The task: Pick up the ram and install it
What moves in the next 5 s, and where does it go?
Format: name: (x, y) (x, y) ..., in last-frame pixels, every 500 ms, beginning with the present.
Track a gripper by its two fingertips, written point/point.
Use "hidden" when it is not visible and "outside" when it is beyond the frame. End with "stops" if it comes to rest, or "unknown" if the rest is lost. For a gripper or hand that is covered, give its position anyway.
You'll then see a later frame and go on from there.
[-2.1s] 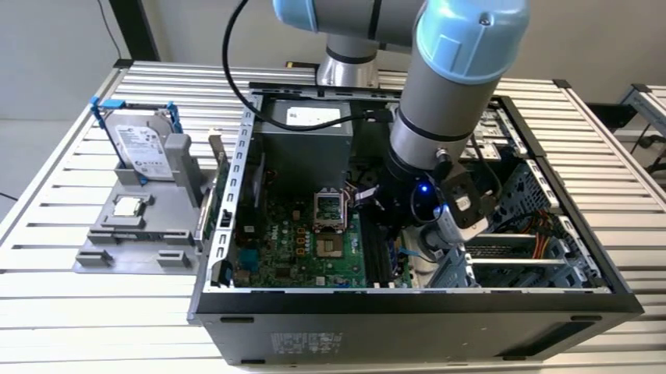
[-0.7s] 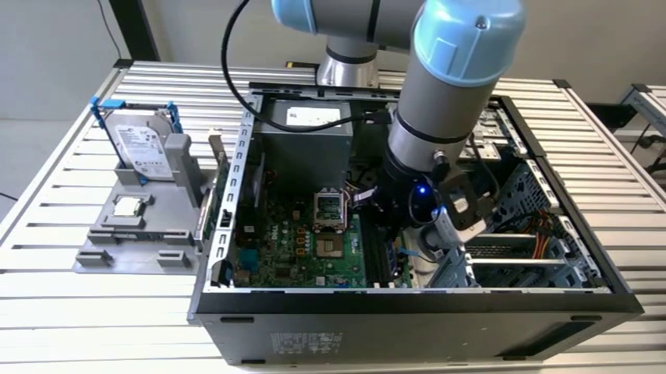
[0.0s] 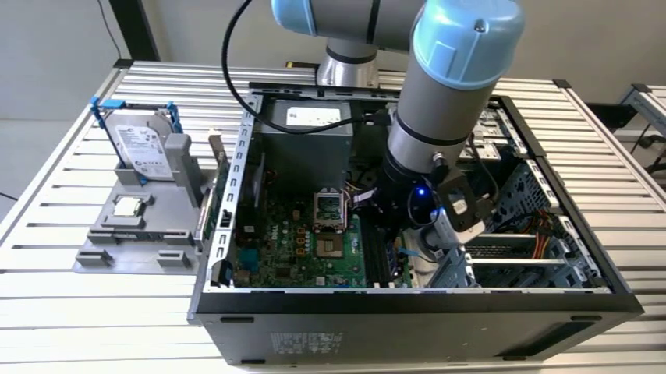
gripper: (388, 238)/(388, 238) (388, 238)/(388, 238) (388, 238)/(388, 238) (388, 239)/(388, 239) (388, 239)/(388, 239) (388, 240)/(388, 240) (387, 241)/(387, 241) (391, 240)/(383, 240) (418, 236)/(360, 233) (421, 227)/(362, 224) (422, 225)/(362, 221)

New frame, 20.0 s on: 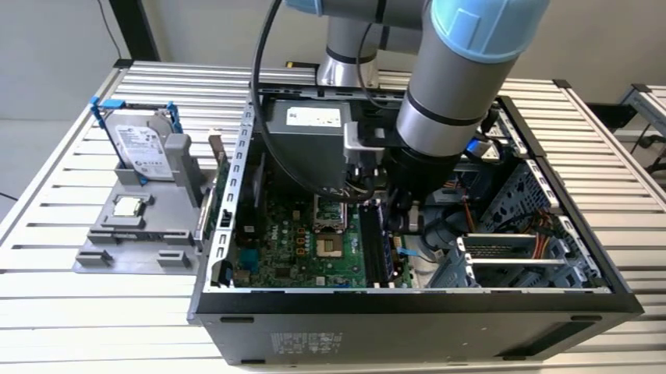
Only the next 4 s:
gripper: (390, 227)/(390, 227) (389, 231)/(389, 231) (388, 234)/(388, 234) (386, 238)/(386, 238) (388, 233)/(388, 233) (391, 224)/(391, 224) (395, 215)/(395, 215) (398, 204)/(398, 204) (401, 196)/(401, 196)

